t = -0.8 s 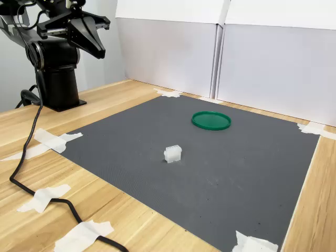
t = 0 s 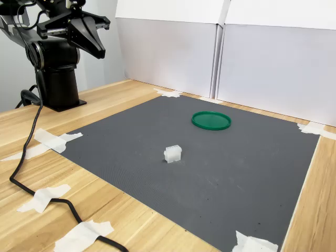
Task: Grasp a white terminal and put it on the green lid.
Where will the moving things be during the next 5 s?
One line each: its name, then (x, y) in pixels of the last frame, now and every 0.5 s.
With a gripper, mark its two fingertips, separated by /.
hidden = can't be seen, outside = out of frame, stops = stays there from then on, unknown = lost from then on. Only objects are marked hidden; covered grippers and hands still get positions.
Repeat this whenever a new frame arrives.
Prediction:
gripper: (102, 54)/(102, 54) (102, 52)/(102, 52) (102, 68)/(102, 68) (110, 41)/(110, 41) (146, 56)/(144, 56) (160, 51)/(163, 54) (162, 64)/(166, 71) (168, 98)/(181, 110) (164, 121)/(180, 135) (163, 144)/(177, 162) (167, 153)/(170, 158)

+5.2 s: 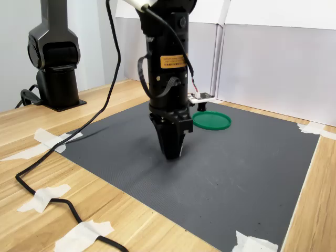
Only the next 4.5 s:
white terminal connector: (174, 150) hidden hidden hidden (207, 115) stops
gripper: (169, 152)/(171, 155) (182, 95)/(184, 97) (200, 83)/(202, 84) (207, 106)/(209, 108) (201, 109)/(212, 116) (215, 67)/(227, 68) outside outside (136, 18)/(136, 18) (120, 14)/(120, 14)

